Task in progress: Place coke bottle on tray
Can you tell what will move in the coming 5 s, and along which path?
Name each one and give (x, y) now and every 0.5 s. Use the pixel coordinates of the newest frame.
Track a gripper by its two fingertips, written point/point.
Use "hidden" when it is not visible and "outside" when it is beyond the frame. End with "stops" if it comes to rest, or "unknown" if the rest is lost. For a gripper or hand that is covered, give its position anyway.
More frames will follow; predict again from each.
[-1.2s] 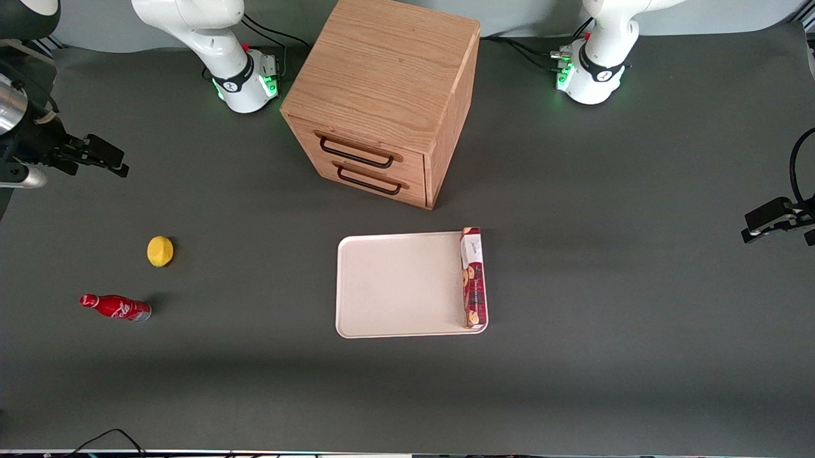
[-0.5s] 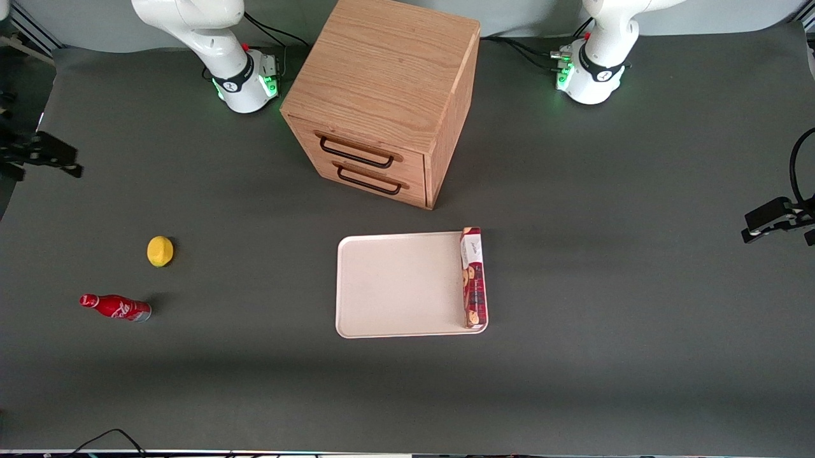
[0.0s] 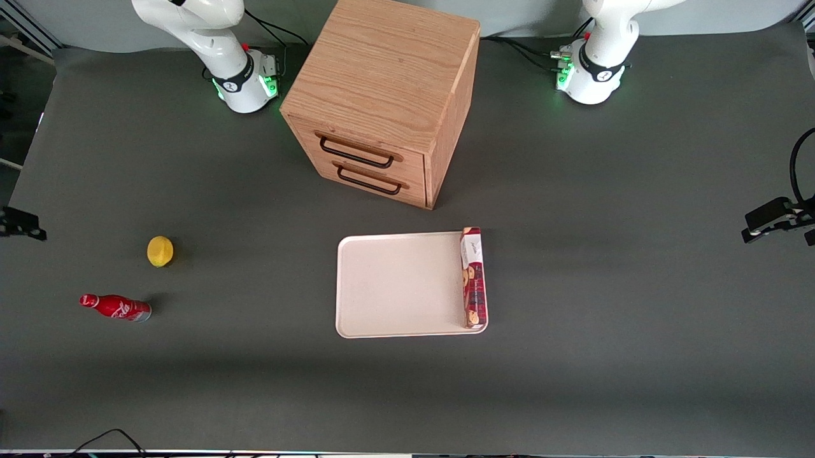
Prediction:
red coke bottle: (118, 307) (118, 307) (118, 307) (116, 305) (111, 302) (96, 275) (192, 246) (313, 259) (351, 262) stops
left gripper: (38, 219)/(46, 237) (63, 248)/(68, 266) (83, 272)/(86, 290) (90, 285)/(92, 301) (81, 284)/(83, 299) (59, 256)/(61, 269) (163, 228)/(162, 241) (303, 243)/(300, 255) (356, 255)/(353, 265) (298, 233)/(295, 244) (213, 203)/(212, 217)

